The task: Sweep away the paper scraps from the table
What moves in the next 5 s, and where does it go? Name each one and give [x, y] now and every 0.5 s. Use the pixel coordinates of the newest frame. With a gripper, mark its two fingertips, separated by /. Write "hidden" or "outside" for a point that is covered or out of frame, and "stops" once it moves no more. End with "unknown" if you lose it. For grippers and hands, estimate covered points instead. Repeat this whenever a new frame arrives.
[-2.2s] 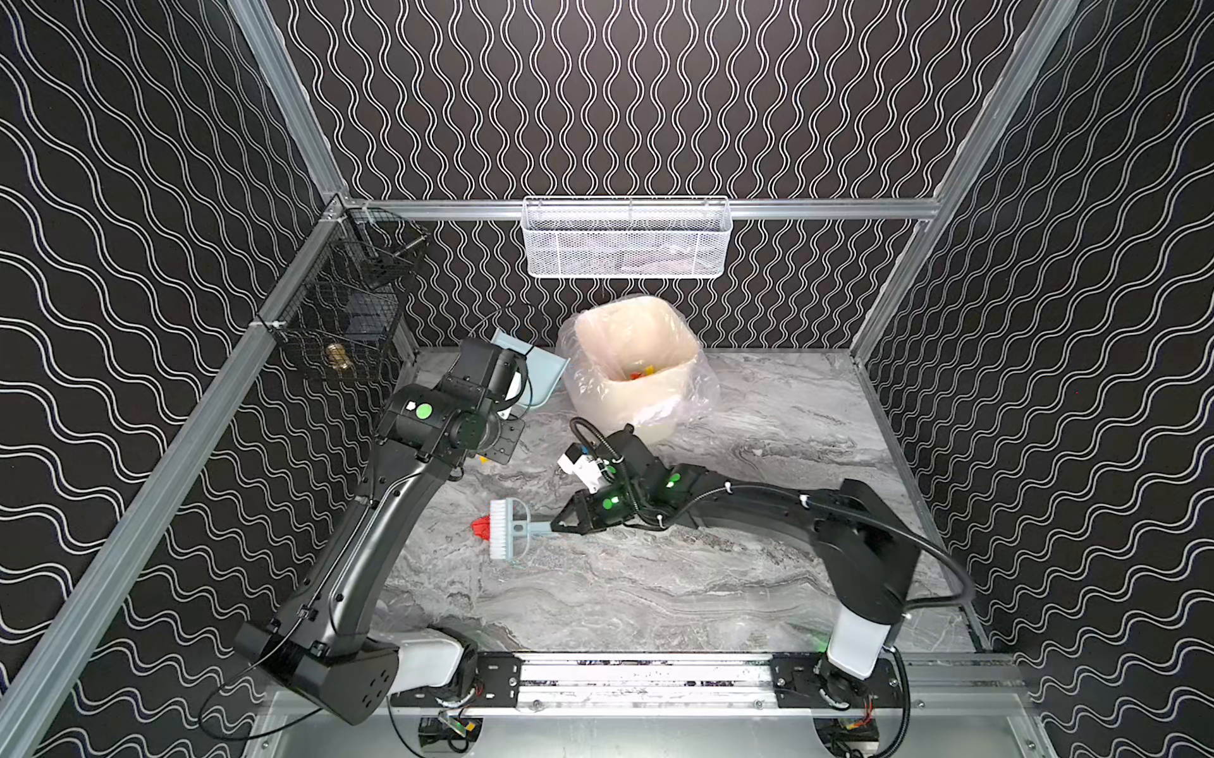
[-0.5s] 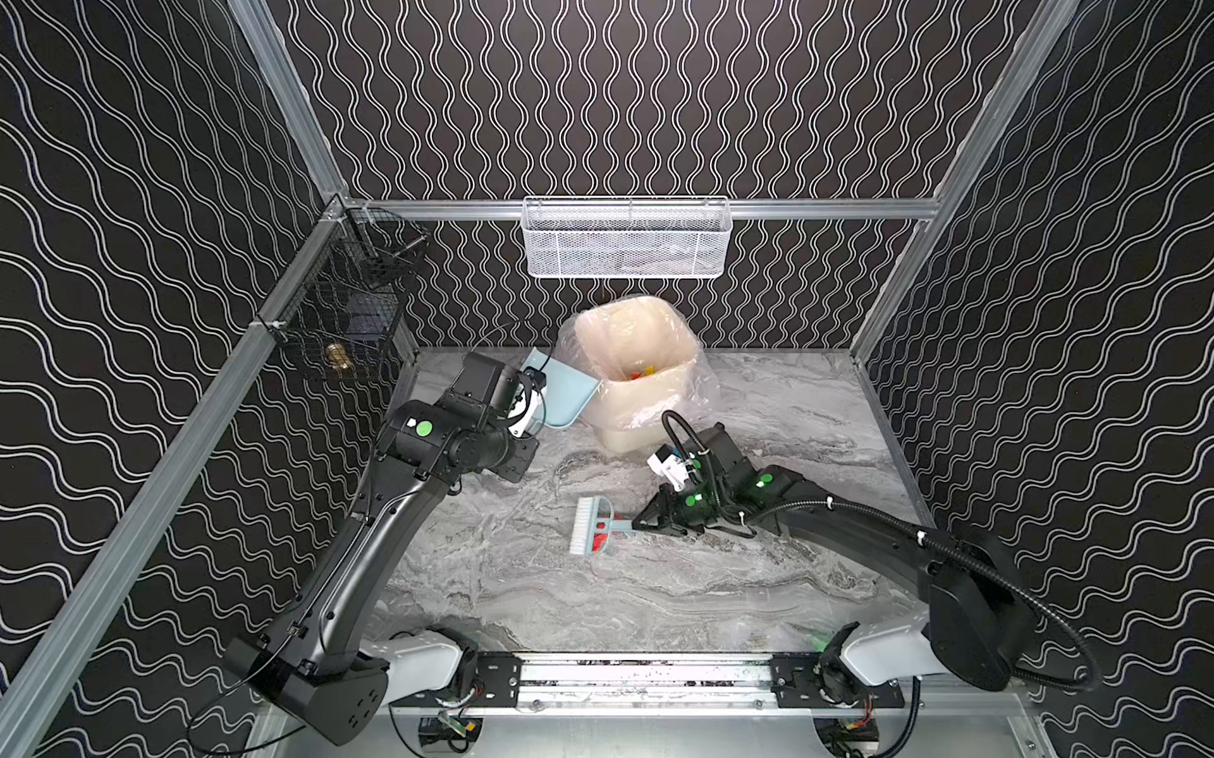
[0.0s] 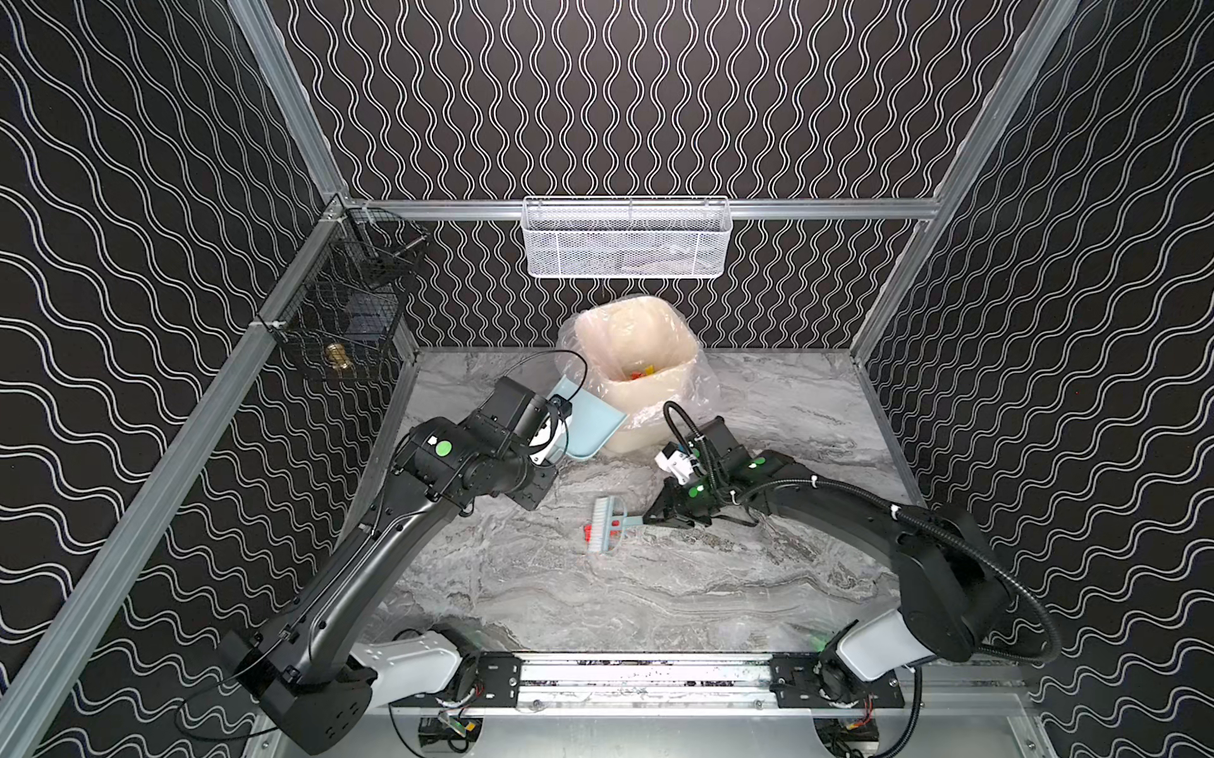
light blue dustpan: [580, 423] [612, 470] [634, 520] [645, 551] [645, 555] [651, 553] [651, 553] [651, 553] [647, 543] [641, 528] [635, 514]
light blue hand brush: [615, 523] [681, 521] [725, 492] [755, 476] [742, 485] [728, 493] [714, 506] [708, 517] [706, 505] [711, 495] [717, 485]
red paper scrap: [599, 532] [663, 528] [689, 524] [692, 523] [692, 523] [692, 523] [675, 533] [662, 542] hidden hidden hidden
robot's left gripper: [533, 471]/[543, 478] [560, 511]/[569, 520] [580, 551]/[589, 559] [593, 575]/[600, 584] [596, 579]/[603, 589] [603, 576]/[609, 585] [603, 575]/[610, 584] [601, 576]/[608, 585] [602, 574]/[608, 583] [600, 570]/[607, 579] [588, 548]/[596, 556]
robot's right gripper: [644, 515]/[645, 515] [715, 520]/[716, 520] [750, 490]/[751, 490] [773, 475]/[775, 475] [755, 480]/[757, 480] [739, 488]/[741, 487] [699, 512]/[701, 511] [718, 508]/[720, 507] [685, 503]/[687, 502] [712, 493]/[714, 493] [742, 485]/[744, 485]

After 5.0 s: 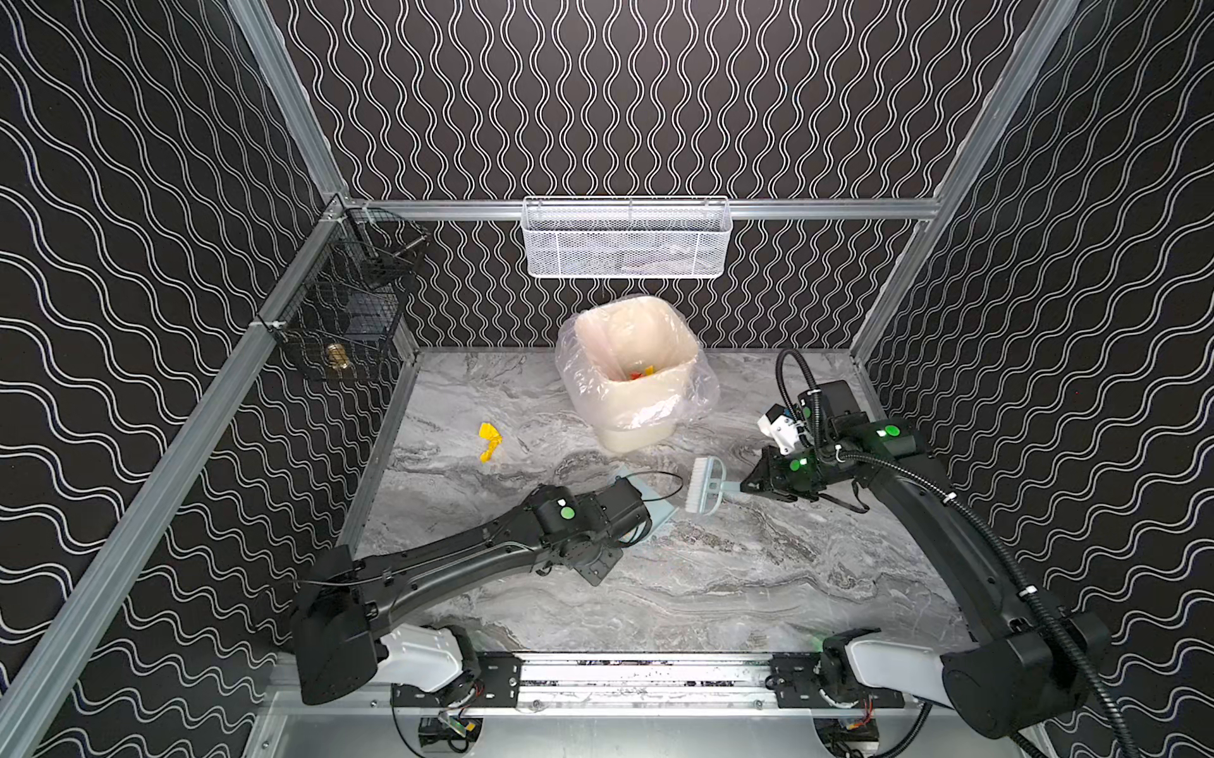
light blue dustpan: [635, 514] [610, 449] [578, 387] [580, 353] [599, 343] [606, 338] [613, 333] [610, 319] [571, 345] [534, 377] [528, 390]
light blue hand brush: [717, 485] [720, 476] [722, 472] [725, 478] [726, 486] [726, 489] [726, 492] [716, 500] [650, 517] [561, 501] [516, 474]
red paper scrap: hidden [598, 440] [572, 386] [576, 359] [590, 354] hidden hidden hidden hidden hidden hidden
robot's left gripper: [588, 548]/[596, 556] [565, 501]/[576, 508] [535, 438]/[546, 443] [534, 388]/[545, 393] [551, 372]/[559, 380] [571, 361]/[573, 372] [572, 349]/[573, 360] [567, 343]/[569, 355] [534, 393]/[543, 401] [492, 433]/[503, 438] [494, 450]/[506, 454]
robot's right gripper: [742, 485]/[744, 485] [748, 478]/[749, 478] [752, 475]/[754, 475] [757, 476]/[759, 477] [758, 494]/[760, 495] [759, 501]/[761, 502] [759, 500]/[760, 501] [752, 508]/[753, 508] [683, 524]/[684, 524] [590, 506]/[591, 506] [535, 466]/[537, 467]

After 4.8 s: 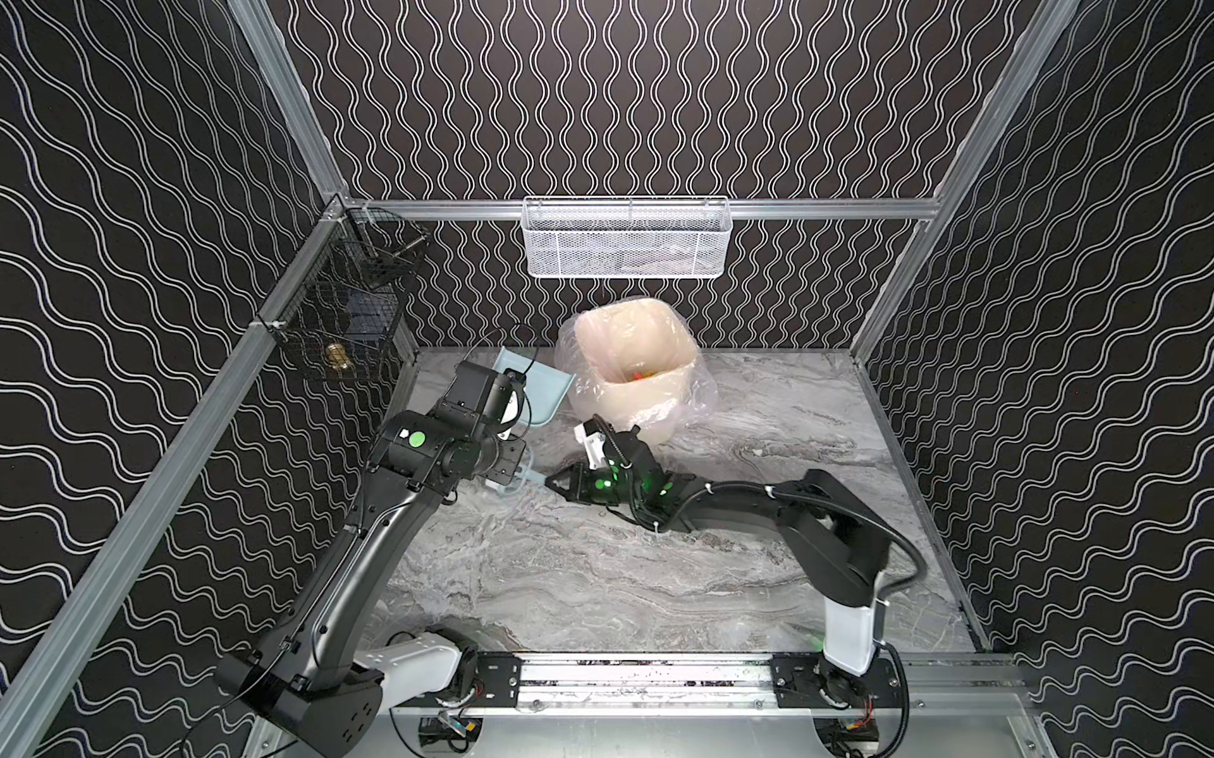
light blue dustpan: [527, 388] [529, 394] [529, 397] [532, 400] [537, 407] [546, 420] [576, 454] [606, 489] [642, 544] [656, 588] [657, 605]
light blue hand brush: [516, 474] hidden hidden [550, 502] [589, 520] [602, 526] [651, 543] [698, 557] [725, 527] [737, 521] [736, 526]
yellow paper scrap: hidden hidden hidden [554, 502] [598, 538] [627, 556] [663, 562] [696, 567] stops
robot's left gripper: [493, 446]/[504, 451] [494, 452]/[506, 456] [497, 455]/[509, 459] [499, 457]/[511, 461] [507, 464]/[518, 468] [508, 475]/[519, 479] [522, 495]/[532, 500] [564, 535]/[573, 541] [593, 575]/[601, 584] [599, 618]/[606, 629] [604, 625]/[610, 636]
robot's right gripper: [548, 477]/[549, 477] [513, 449]/[514, 450] [510, 454]/[512, 454] [553, 491]/[554, 491] [628, 539]/[629, 539] [609, 521]/[611, 521] [649, 552]/[651, 553] [720, 554]/[722, 554] [740, 514]/[742, 515] stops

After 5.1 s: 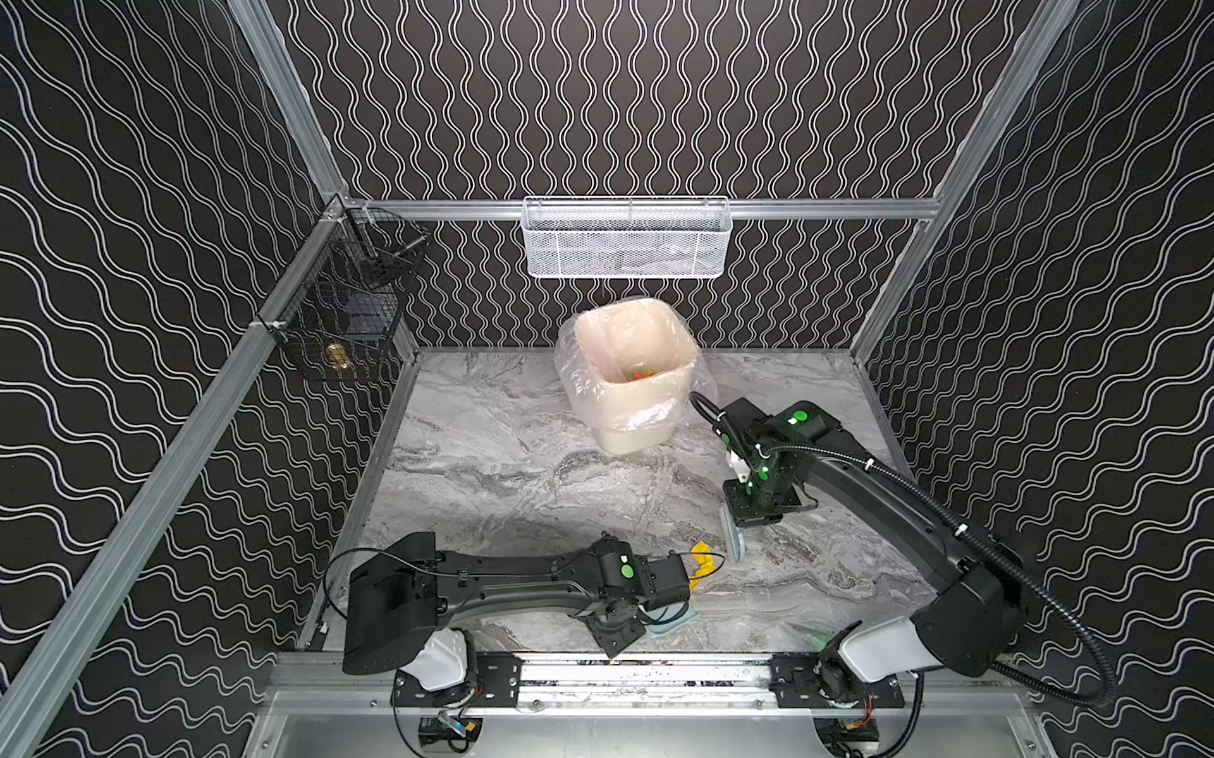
light blue dustpan: [656, 606] [658, 596] [658, 588] [652, 576] [652, 572] [653, 564] [658, 515] [607, 418] [585, 357] [589, 343] [603, 328]
light blue hand brush: [736, 527] [708, 540] [691, 549] [718, 535] [709, 532] [713, 521] [740, 485] [745, 480] [740, 486] [736, 492] [736, 503]
yellow paper scrap: [700, 563] [693, 564] hidden hidden hidden hidden [667, 511] [609, 424] [586, 355] [588, 343] hidden
robot's left gripper: [603, 625]/[610, 636] [607, 623]/[614, 634] [611, 618]/[618, 629] [611, 612]/[618, 622] [612, 614]/[618, 624] [615, 604]/[622, 613] [616, 559]/[626, 568] [566, 473]/[577, 478] [548, 399]/[559, 404] [550, 376]/[559, 382] [560, 366]/[568, 375]
robot's right gripper: [743, 520]/[745, 520] [717, 536]/[720, 535] [687, 553]/[689, 552] [727, 530]/[730, 529] [701, 536]/[703, 535] [727, 511]/[729, 510] [761, 484]/[763, 484] [768, 479]/[770, 479] [765, 485]/[767, 485] [761, 491]/[763, 492] [759, 499]/[761, 500]

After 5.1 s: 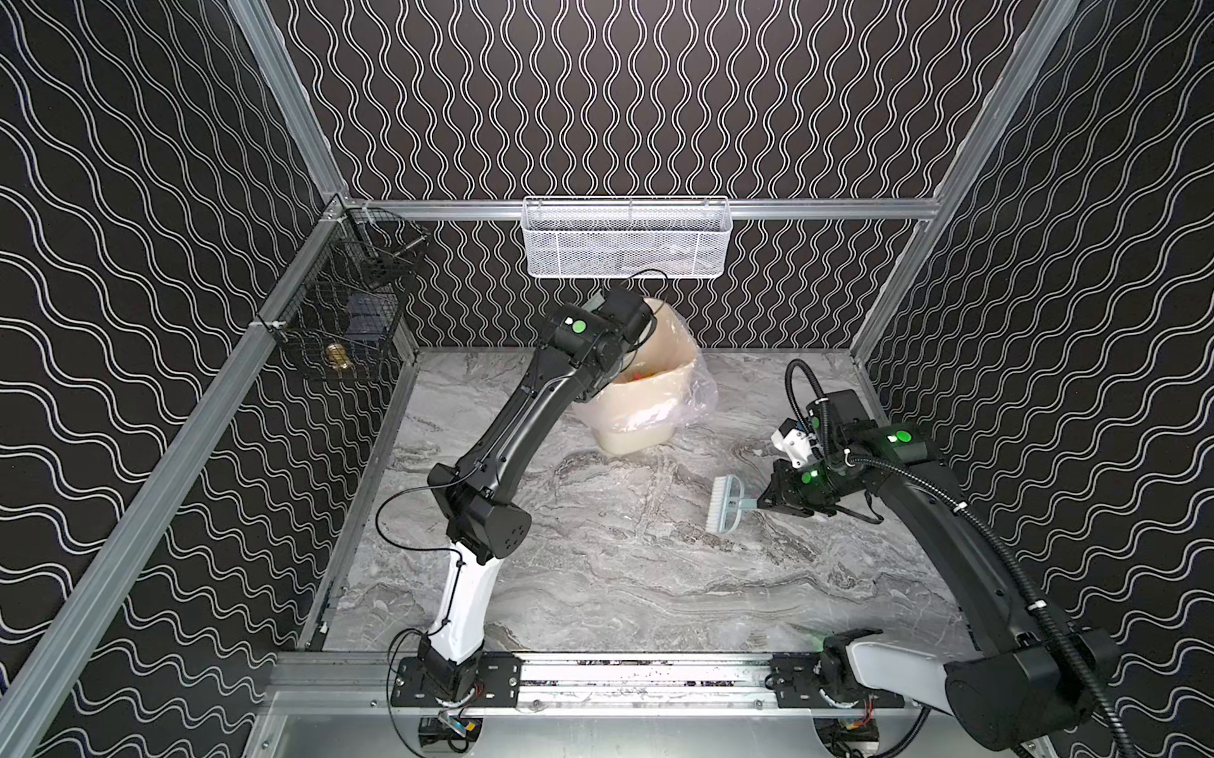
light blue dustpan: [605, 326] [611, 328] [612, 328] [595, 332] [561, 360] [522, 418] [532, 444] [542, 470] [548, 484] [546, 498] [546, 498]
light blue hand brush: [736, 504] [738, 512] [740, 513] [746, 498] [763, 464] [771, 465] [769, 486] [766, 506] stops
robot's left gripper: [561, 364]/[568, 373] [571, 346]/[572, 357] [573, 335]/[572, 346] [561, 326]/[563, 337] [522, 415]/[532, 422] [507, 482]/[519, 484] [524, 494]/[535, 495] [531, 519]/[541, 518] [540, 529]/[550, 528] [534, 541]/[553, 539] [508, 507]/[551, 508]
robot's right gripper: [759, 502]/[761, 502] [762, 509]/[764, 510] [764, 512]/[766, 512] [768, 506]/[770, 506] [787, 469]/[789, 470] [791, 474]/[792, 476] [788, 501]/[790, 503] [788, 514]/[803, 532] [794, 524]/[813, 545] [789, 490]/[814, 508] [772, 456]/[815, 469]

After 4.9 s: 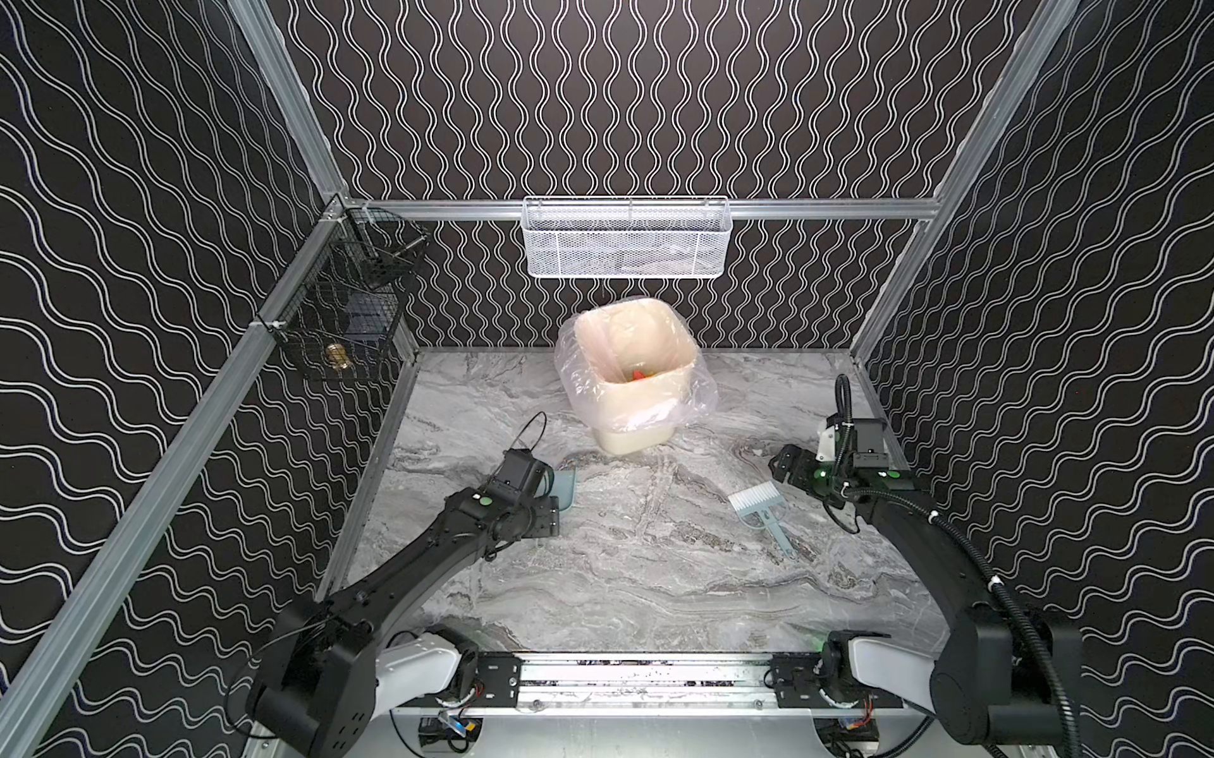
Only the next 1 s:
robot's left gripper: [515, 518]/[554, 517] [483, 466]/[530, 473] [471, 455]/[517, 460]
robot's right gripper: [774, 460]/[813, 475] [781, 456]/[827, 463] [791, 456]/[838, 462]

